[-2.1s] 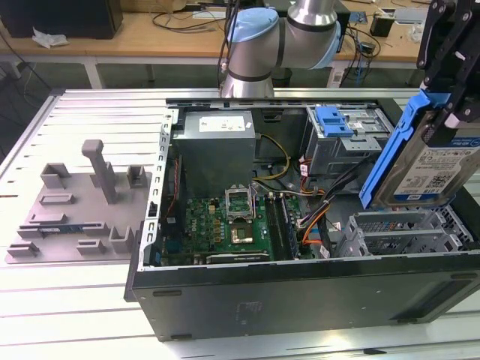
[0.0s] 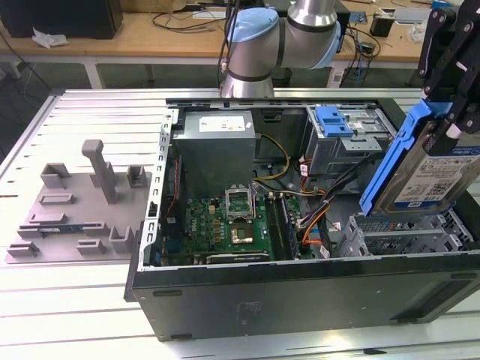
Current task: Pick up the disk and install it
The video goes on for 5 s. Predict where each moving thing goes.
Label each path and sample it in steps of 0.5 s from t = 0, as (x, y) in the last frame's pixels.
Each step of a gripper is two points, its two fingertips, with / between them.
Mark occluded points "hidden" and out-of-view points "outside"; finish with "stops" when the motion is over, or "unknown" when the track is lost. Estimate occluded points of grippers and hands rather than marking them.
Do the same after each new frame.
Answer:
hard disk in blue caddy: (433, 161) (433, 164) (432, 166) (432, 168) (431, 169) (430, 172) (429, 176) (426, 181) (423, 187) (422, 191) (420, 195)
gripper: (420, 128)/(434, 146) (419, 131)/(432, 149) (419, 133)/(432, 151) (418, 135)/(431, 153) (417, 137)/(430, 155) (417, 139)/(429, 157) (416, 142)/(428, 160) (413, 148)/(425, 166) (409, 155)/(421, 173) (407, 158)/(419, 177) (405, 163)/(416, 181)

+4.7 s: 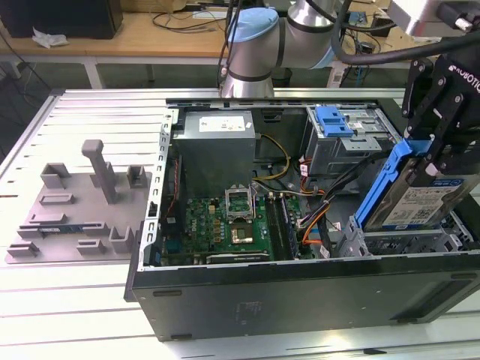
hard disk in blue caddy: (421, 193) (419, 196) (416, 201) (414, 204) (412, 208) (409, 213) (386, 244) (381, 250) stops
gripper: (406, 160)/(418, 178) (403, 165)/(415, 183) (401, 168)/(412, 187) (399, 172)/(410, 190) (397, 176)/(407, 194) (395, 179)/(406, 198) (393, 173)/(410, 205) stops

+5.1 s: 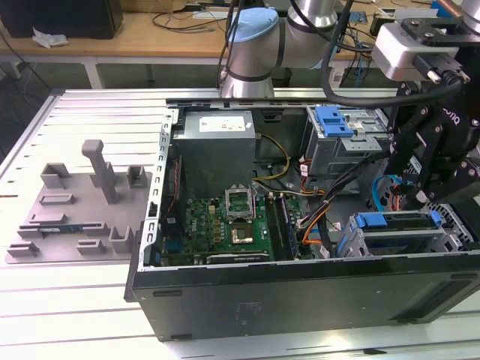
gripper: (392, 172)/(410, 204) (388, 165)/(404, 194) (387, 159)/(404, 186) (387, 160)/(406, 184) (396, 162)/(417, 183) (401, 161)/(421, 182) (403, 160)/(421, 181) (404, 156)/(421, 176) (404, 148)/(421, 165) (409, 146)/(426, 161) (417, 141)/(435, 155)

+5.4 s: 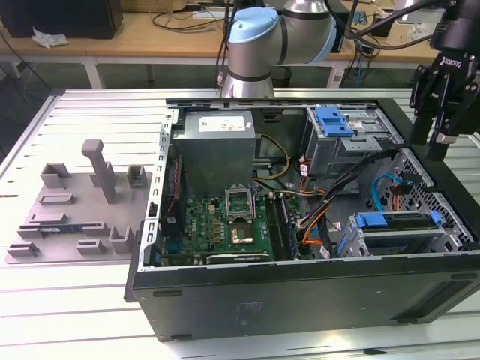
gripper: (418, 142)/(434, 156) (422, 144)/(437, 158) (424, 148)/(442, 160) (419, 153)/(436, 165) (415, 158)/(431, 170) (413, 166)/(424, 175) (412, 171)/(421, 177) stops

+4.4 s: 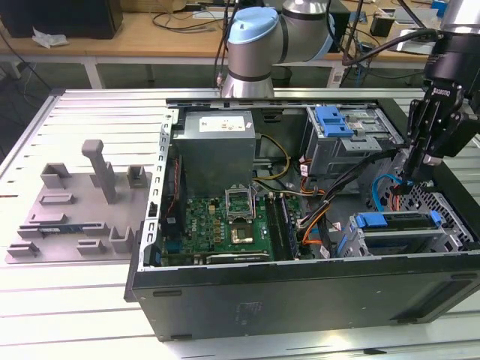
gripper: (415, 171)/(423, 177) (414, 171)/(421, 178) (410, 171)/(417, 177) (411, 172)/(418, 178) (412, 173)/(419, 179) (411, 173)/(418, 179) (410, 172)/(417, 178) (411, 174)/(413, 176) stops

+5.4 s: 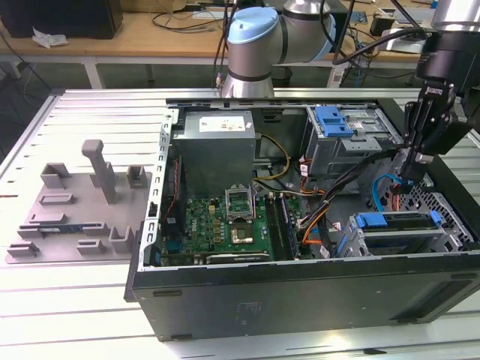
gripper: (413, 174)/(415, 176) (416, 176)/(418, 178) (415, 178)/(418, 181) (415, 182)/(417, 184) (418, 189)/(420, 191) (419, 191)/(421, 194) stops

